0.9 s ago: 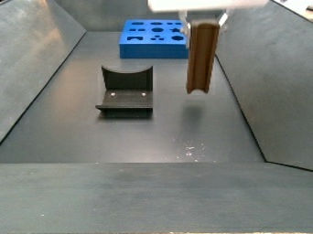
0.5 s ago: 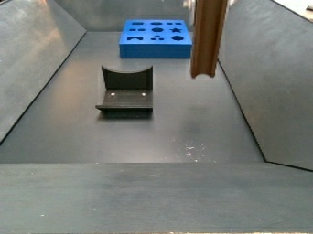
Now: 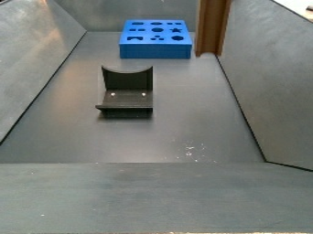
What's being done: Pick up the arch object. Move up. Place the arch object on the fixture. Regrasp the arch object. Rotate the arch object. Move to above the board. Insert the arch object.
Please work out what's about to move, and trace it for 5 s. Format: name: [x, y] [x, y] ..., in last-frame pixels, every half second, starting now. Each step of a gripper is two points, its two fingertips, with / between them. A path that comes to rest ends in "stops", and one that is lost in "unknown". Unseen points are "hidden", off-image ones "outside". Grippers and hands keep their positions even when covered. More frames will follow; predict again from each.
brown arch peg: [213, 22] [203, 11] [195, 3] hidden hidden hidden hidden [151, 2] [142, 4] [135, 6] [130, 9]

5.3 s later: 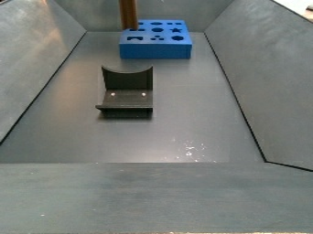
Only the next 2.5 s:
brown arch peg: [128, 11] [133, 14] [134, 17] [133, 18] stops
gripper: outside outside outside outside [125, 2]/[137, 1] [126, 6]/[138, 5]

